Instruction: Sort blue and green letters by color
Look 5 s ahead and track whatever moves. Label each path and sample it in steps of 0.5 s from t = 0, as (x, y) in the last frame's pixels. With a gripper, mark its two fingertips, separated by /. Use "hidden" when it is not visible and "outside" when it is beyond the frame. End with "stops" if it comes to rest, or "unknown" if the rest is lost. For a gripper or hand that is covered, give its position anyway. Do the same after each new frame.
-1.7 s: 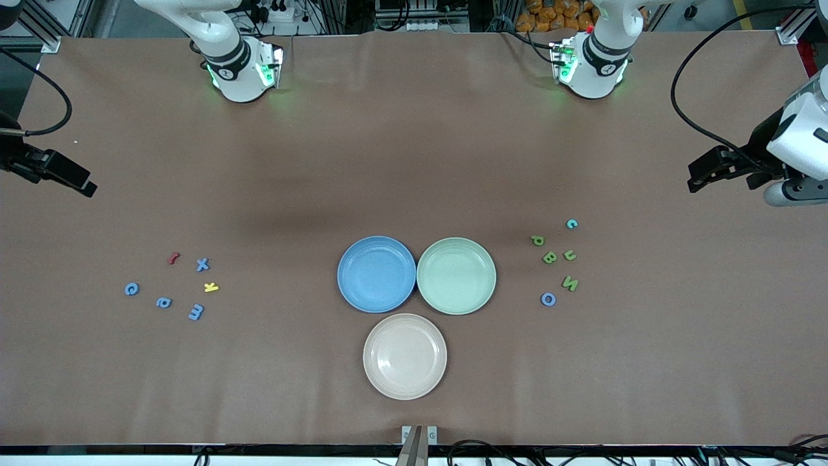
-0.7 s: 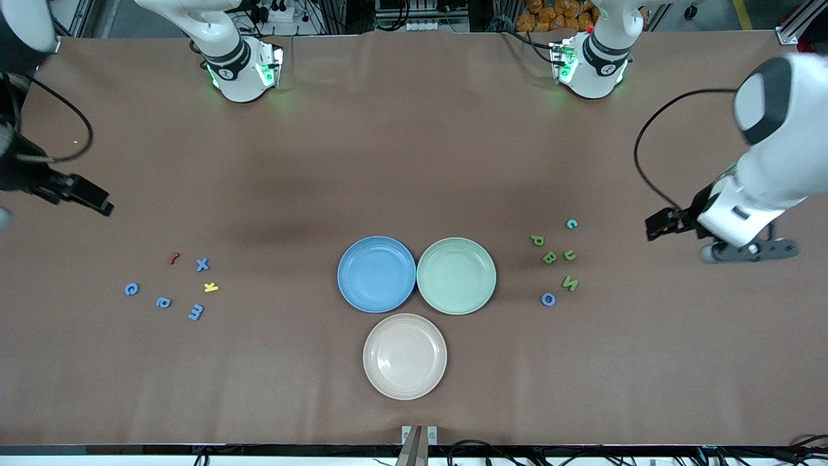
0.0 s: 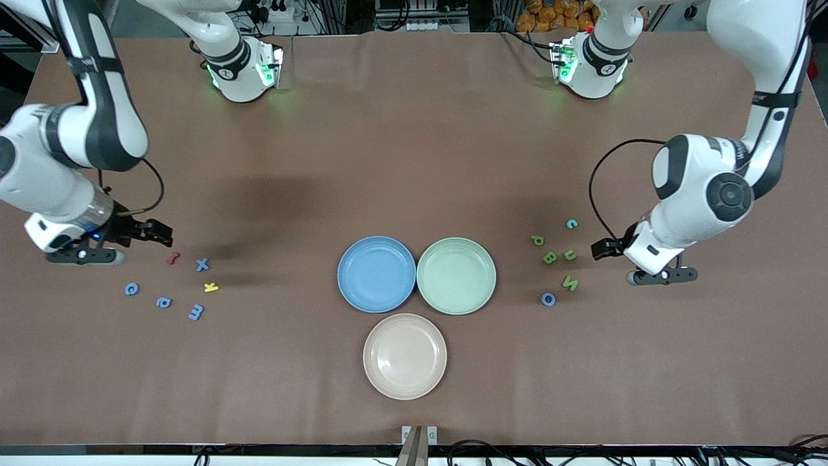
blue letter X: (202, 264) (202, 264) (202, 264) (202, 264) (202, 264) (203, 266) (204, 268) (248, 262) (297, 265) (346, 270) (375, 273)
green letter U: (569, 255) (569, 255) (569, 255) (569, 255) hidden hidden hidden (463, 264) (464, 268) (465, 273) (466, 276)
robot's left gripper: (597, 257)/(632, 255) (572, 258)/(600, 254) (561, 263)/(585, 259) (560, 259)/(582, 255) (566, 257)/(577, 255) (568, 263)/(577, 261) (515, 259)/(525, 257) (471, 266)/(480, 263) (468, 278)/(489, 270) (529, 276)/(566, 268) (539, 265)/(569, 258)
robot's right gripper: (132, 244)/(170, 244) (164, 258)/(199, 254) (177, 264)/(211, 258) (189, 262)/(216, 257) (195, 264)/(213, 261) (197, 265)/(208, 263) (199, 264)/(209, 264) (240, 258)/(250, 258) (312, 252)/(323, 251) (366, 263)/(377, 263) (342, 269)/(373, 273)

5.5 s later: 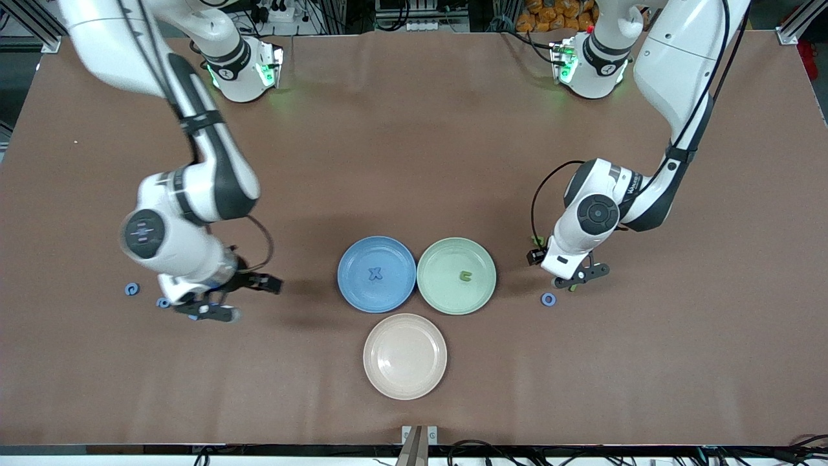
green letter B: hidden hidden hidden hidden hidden (466, 277) (467, 291) stops
robot's left gripper: (536, 262)/(563, 253) (536, 262)/(560, 251) (538, 263)/(558, 253) (541, 264)/(552, 258) (516, 275)/(528, 269) (468, 275)/(480, 268) (485, 281)/(515, 264) (513, 261)/(546, 248) (509, 242)/(542, 240) (519, 240)/(544, 241) (530, 242)/(555, 244)
robot's right gripper: (244, 283)/(279, 289) (136, 287)/(169, 298) (119, 298)/(152, 307) (134, 304)/(167, 308) (146, 297)/(178, 302) (147, 300)/(176, 304) (150, 302)/(176, 305) (157, 304)/(169, 306) (167, 309)/(179, 310) (234, 305)/(247, 307) (317, 283)/(330, 283)

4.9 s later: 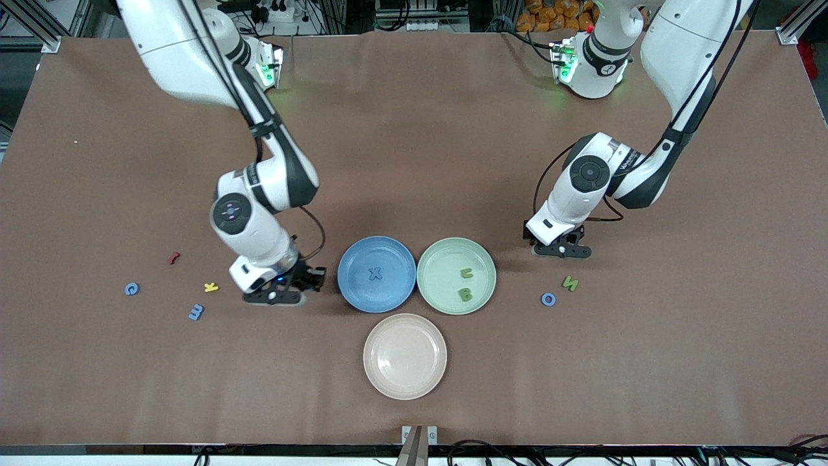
robot's left gripper: (532, 243)/(557, 244) (527, 238)/(550, 240) (528, 236)/(549, 238) (529, 236)/(549, 238) (529, 237)/(547, 238) (531, 238)/(544, 240) (530, 249)/(543, 250) (492, 258)/(504, 257) (473, 266)/(496, 262) (558, 282)/(593, 286) (573, 266)/(603, 285)
robot's right gripper: (303, 288)/(316, 288) (360, 269)/(375, 268) (335, 279)/(370, 280) (251, 301)/(282, 314) (182, 297)/(210, 316) (177, 302)/(205, 318) (175, 308)/(202, 324) (178, 312)/(205, 328) (184, 317)/(200, 327) stops

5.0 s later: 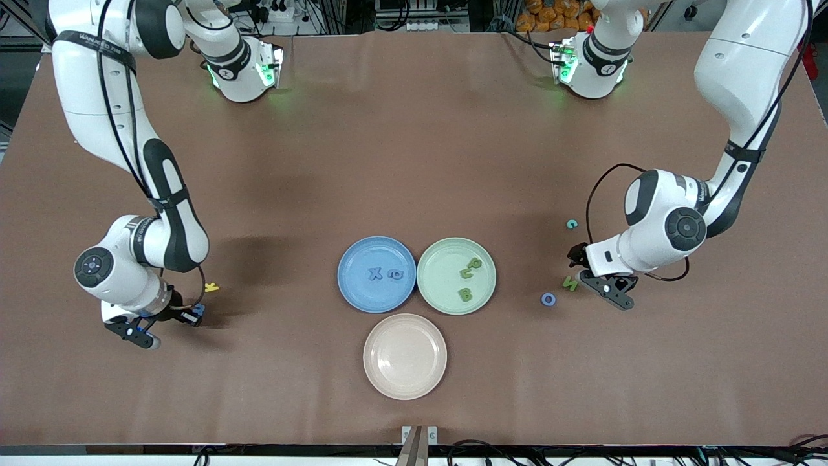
blue letter E: (197, 312) (218, 311) (281, 297) (356, 281) (395, 289) stops
robot's left gripper: (573, 266)/(603, 285) (575, 270)/(599, 289) (570, 276)/(591, 291) (560, 274)/(581, 288) (561, 275)/(581, 288) (567, 280)/(578, 287) (554, 288)/(565, 295) (486, 272)/(498, 275) (473, 265)/(490, 268) (514, 262)/(557, 264) (628, 227)/(679, 216)
robot's right gripper: (189, 319)/(197, 323) (205, 319)/(213, 322) (271, 312)/(281, 314) (347, 283)/(361, 282) (333, 288)/(362, 285) (240, 305)/(276, 307) (150, 306)/(187, 303) (94, 292)/(130, 287) (107, 289)/(142, 285) (111, 290)/(146, 286) (118, 290)/(144, 287)

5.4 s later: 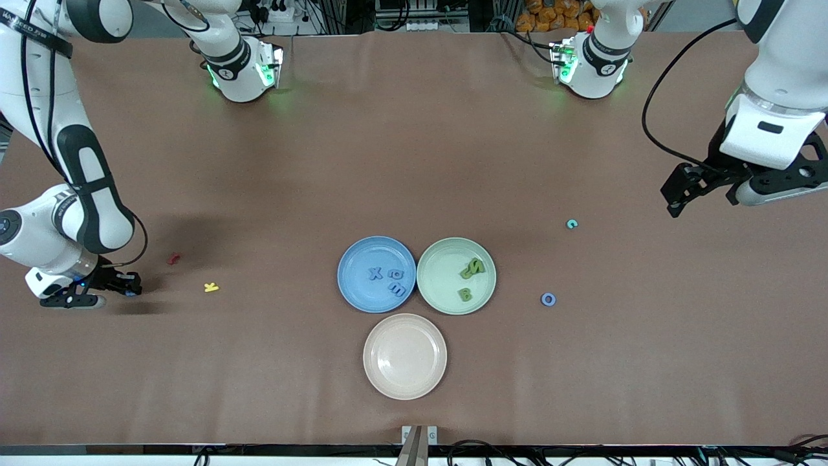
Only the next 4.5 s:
blue letter G: (132, 289) hidden hidden hidden hidden (354, 286) stops
robot's left gripper: (672, 214)/(726, 202) (692, 198)/(747, 184) (697, 192)/(752, 177) (688, 183)/(741, 170) (687, 175)/(740, 169) (682, 172)/(736, 168) (682, 169)/(735, 165) (683, 169)/(736, 165) (683, 169)/(736, 165) (691, 170)/(745, 165)
robot's right gripper: (126, 291)/(138, 291) (135, 297)/(147, 297) (171, 304)/(183, 305) (274, 291)/(286, 293) (342, 273)/(355, 274) (333, 282)/(365, 284) (213, 296)/(249, 299) (125, 285)/(165, 292) (62, 228)/(109, 236) (1, 172)/(56, 183)

